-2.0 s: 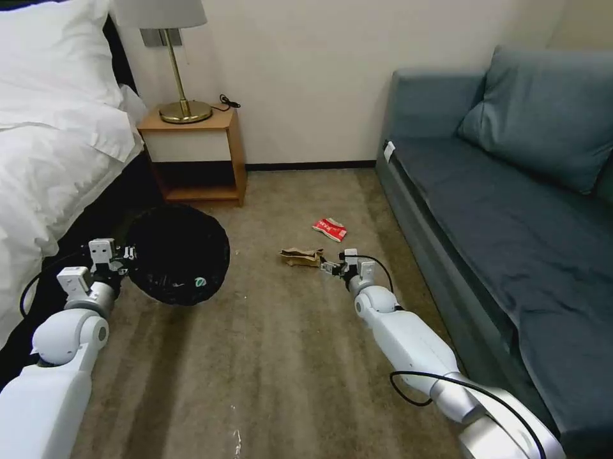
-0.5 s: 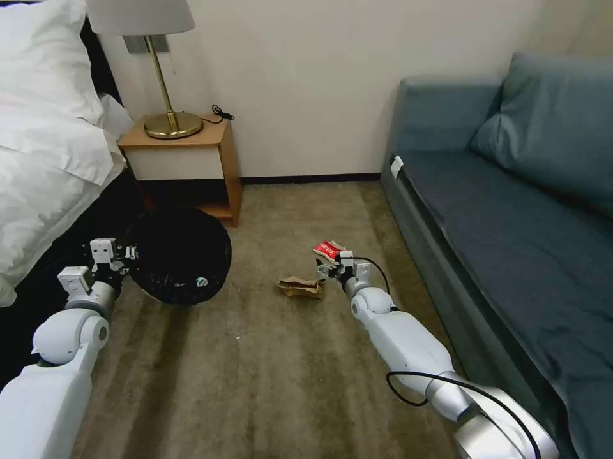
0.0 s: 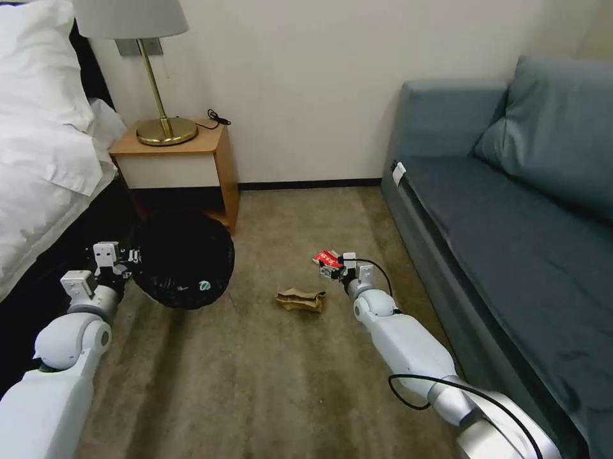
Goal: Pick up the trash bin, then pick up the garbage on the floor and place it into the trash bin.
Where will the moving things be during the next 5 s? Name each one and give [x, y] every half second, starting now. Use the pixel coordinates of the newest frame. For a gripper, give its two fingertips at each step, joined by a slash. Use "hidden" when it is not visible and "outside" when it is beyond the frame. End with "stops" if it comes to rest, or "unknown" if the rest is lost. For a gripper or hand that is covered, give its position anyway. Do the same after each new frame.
white trash bin with black liner: [182, 259] [183, 262] [185, 264] [183, 267] [181, 271] [178, 277] [178, 287] [177, 293] [178, 297] stops
crumpled brown paper bag: [301, 300] [301, 315] [301, 330] [301, 343] [301, 354] stops
red and white wrapper: [331, 263] [333, 275] [334, 286] [336, 297] [337, 305] stops
robot's left gripper: [137, 240]/[139, 240] [140, 245]/[142, 245] [140, 245]/[142, 245] [140, 251]/[142, 251] [137, 252]/[139, 252] [135, 258]/[138, 258] [136, 270]/[138, 269] [133, 275]/[135, 274] [137, 282]/[139, 282] [132, 280]/[134, 280] [128, 280]/[130, 280]
robot's right gripper: [347, 259]/[320, 261] [354, 261]/[326, 263] [352, 260]/[325, 262] [353, 264]/[325, 266] [346, 270]/[319, 275] [352, 289]/[327, 302] [339, 312]/[318, 331] [336, 327]/[314, 349] [332, 347]/[311, 372] [306, 338]/[287, 362] [301, 343]/[283, 368]

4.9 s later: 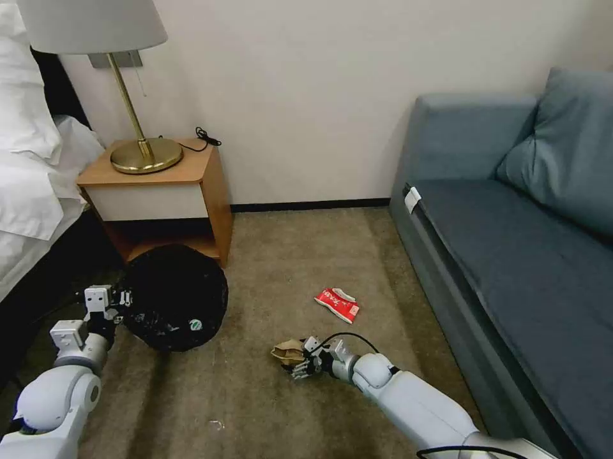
white trash bin with black liner: [173, 297] [175, 299] [176, 297] [183, 291] [192, 284] [198, 281] [198, 278] [193, 278] [185, 278] [182, 280] [187, 285]
crumpled brown paper bag: [301, 354] [301, 357] [301, 356] [281, 318] [252, 263] [210, 250] [190, 259] [183, 273] [170, 292] [166, 297] [171, 302]
robot's left gripper: [129, 280]/[131, 280] [130, 281]/[133, 281] [130, 279]/[132, 279] [132, 277]/[134, 277] [150, 267]/[152, 267] [160, 265]/[162, 265] [156, 263]/[158, 263] [154, 263]/[156, 263] [143, 263]/[145, 263] [136, 264]/[138, 264] [144, 269]/[146, 269]
robot's right gripper: [301, 341]/[283, 366] [302, 351]/[288, 371] [296, 356]/[292, 361] [290, 327]/[290, 328] [264, 255]/[264, 255] [202, 248]/[202, 249] [182, 255]/[181, 255] [196, 254]/[180, 266] [243, 233]/[215, 249] [310, 246]/[286, 259] [344, 278]/[321, 291]

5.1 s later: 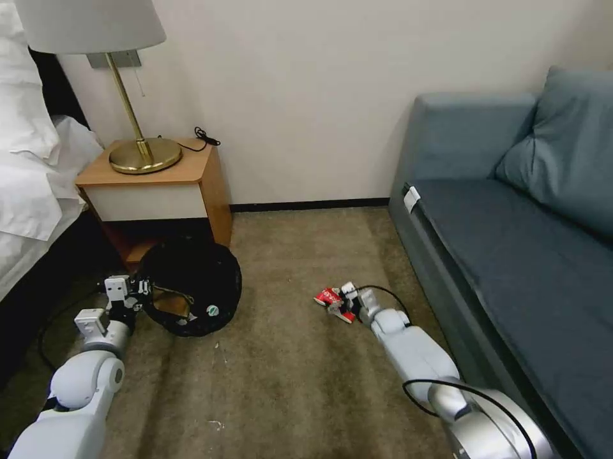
red and white wrapper: [337, 305] [337, 305] [338, 305] [338, 305] [337, 304] [335, 302] [335, 300] [337, 297] [333, 277] [309, 239] [251, 217]
robot's left gripper: [146, 270]/[148, 270] [140, 275]/[142, 275] [134, 266]/[136, 265] [135, 266]/[137, 265] [138, 267]/[141, 267] [137, 266]/[139, 266] [137, 265]/[139, 265] [137, 267]/[139, 267] [137, 265]/[139, 265] [139, 265]/[141, 265] [148, 263]/[150, 263]
robot's right gripper: [347, 287]/[325, 301] [342, 300]/[321, 316] [350, 298]/[329, 313] [354, 304]/[332, 319] [354, 312]/[336, 323] [343, 316]/[337, 320] [341, 318]/[341, 318] [343, 315]/[343, 315] [343, 300]/[343, 300] [325, 263]/[325, 263] [260, 233]/[260, 233]

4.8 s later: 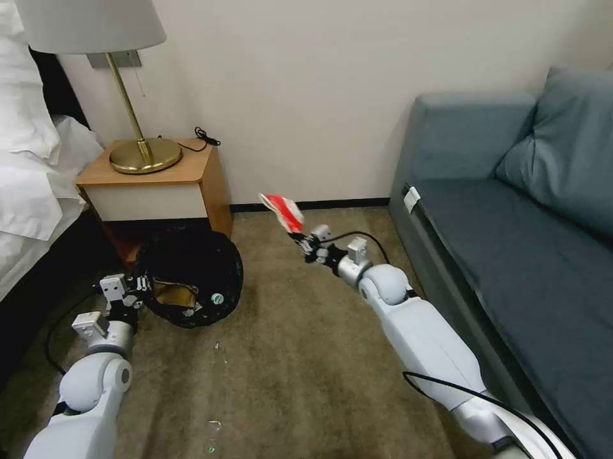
white trash bin with black liner: [189, 277] [191, 273] [190, 270] [189, 267] [178, 272] [170, 282] [166, 290] stops
crumpled brown paper bag: [175, 295] [179, 292] [178, 289] [177, 286] [170, 292] [168, 297] [165, 306] hidden hidden hidden hidden
red and white wrapper: [284, 213] [201, 223] [203, 249] [204, 274] [184, 289] [182, 291] [179, 300] [175, 301] stops
robot's left gripper: [144, 265]/[146, 265] [149, 263]/[151, 263] [150, 257]/[152, 256] [147, 258]/[149, 257] [136, 270]/[138, 269] [130, 290]/[132, 289] [128, 300]/[129, 299] [121, 309]/[131, 299] [95, 318]/[126, 295] [39, 279]/[93, 263] [42, 248]/[100, 238]
robot's right gripper: [288, 234]/[288, 234] [221, 247]/[221, 248] [195, 274]/[195, 274] [207, 257]/[195, 267] [240, 207]/[211, 219] [277, 205]/[250, 213] [272, 213]/[245, 222] [271, 216]/[245, 226] [272, 214]/[245, 223] [299, 206]/[270, 211] [340, 202]/[310, 201]

